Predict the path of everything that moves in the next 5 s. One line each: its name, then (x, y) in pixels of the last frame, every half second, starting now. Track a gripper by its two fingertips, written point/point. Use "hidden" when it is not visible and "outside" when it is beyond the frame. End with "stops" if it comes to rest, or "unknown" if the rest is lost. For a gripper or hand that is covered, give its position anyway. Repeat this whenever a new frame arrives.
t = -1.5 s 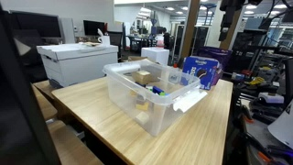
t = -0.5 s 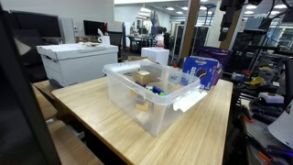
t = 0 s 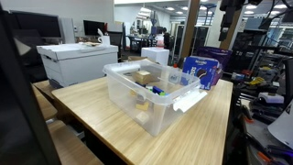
white mug with markers: (174, 76) (174, 76) (174, 76) (174, 76) (174, 76) (174, 76) (174, 76) (174, 76) (175, 75) (176, 72) (178, 69)
gripper: (221, 41)/(222, 40) (208, 48)/(206, 49) (188, 43)/(188, 48) (178, 47)/(179, 52) (178, 56)/(179, 60) (178, 61)/(179, 63) (178, 64)/(179, 67) (176, 65)/(177, 69) (179, 69)/(179, 73) (178, 71)/(177, 74) (179, 68)/(178, 71)

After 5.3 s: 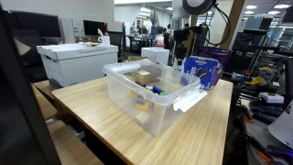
white mug with markers: (179, 67) (176, 56) (174, 45) (171, 50) (163, 65) (157, 77) (155, 86) (157, 96) (158, 102) (158, 104) (159, 104)
gripper: (181, 62)/(180, 65) (184, 48)/(183, 51) (177, 35)/(178, 38) (173, 41)/(175, 44) (165, 56)/(169, 59) (159, 70)/(162, 72) (156, 79)/(159, 81) (160, 86)/(163, 89) (159, 93)/(163, 97) (159, 92)/(165, 97) (158, 89)/(166, 97)

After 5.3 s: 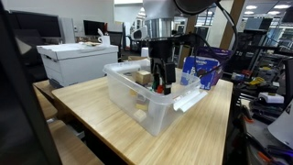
gripper: (158, 86)/(167, 94) (151, 63)/(156, 68) (152, 35)/(149, 37) (163, 32)/(155, 33) (174, 35)/(167, 37) (195, 38)/(195, 42) (202, 46)/(205, 50) (203, 60)/(206, 65) (204, 66)/(207, 71) (204, 69)/(206, 73) (203, 69)/(205, 73)

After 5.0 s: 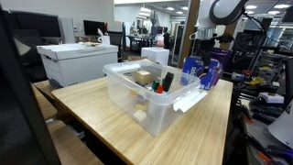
blue Oreo box: (200, 73) (200, 73) (200, 73) (200, 73) (200, 73) (200, 74) (199, 74) (197, 75) (196, 75) (198, 76) (201, 79)
gripper: (203, 69)/(205, 73) (202, 69)/(203, 73) (202, 70)/(203, 74) (201, 71)/(202, 75) (201, 73)/(201, 74) (201, 73)/(201, 74) (201, 74)/(201, 74) (197, 68)/(197, 69) (197, 65)/(197, 65) (198, 65)/(198, 65) (202, 66)/(201, 66)

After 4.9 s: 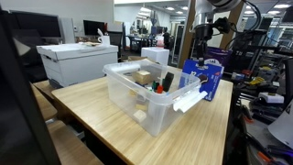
blue Oreo box: (201, 79) (201, 80) (201, 80) (201, 80) (201, 80) (201, 81) (200, 81) (200, 82) (195, 78) (194, 82) (194, 82)
gripper: (202, 66)/(201, 66) (201, 67)/(200, 67) (203, 71)/(200, 71) (204, 74)/(199, 75) (205, 77)/(200, 77) (206, 79)/(202, 78) (204, 81)/(204, 81) (205, 81)/(204, 81) (201, 72)/(201, 72) (201, 64)/(201, 63) (212, 57)/(212, 57)

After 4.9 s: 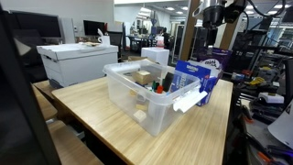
blue Oreo box: (194, 82) (194, 82) (194, 82) (194, 82) (195, 82) (196, 82) (198, 83) (199, 84) (199, 84) (201, 85) (204, 85)
gripper: (208, 56)/(209, 56) (217, 60)/(218, 60) (213, 60)/(223, 59) (210, 63)/(228, 64) (209, 71)/(227, 74) (210, 78)/(227, 81) (210, 83)/(228, 86) (211, 87)/(228, 90) (210, 90)/(227, 93) (212, 97)/(223, 99) (213, 97)/(214, 98)

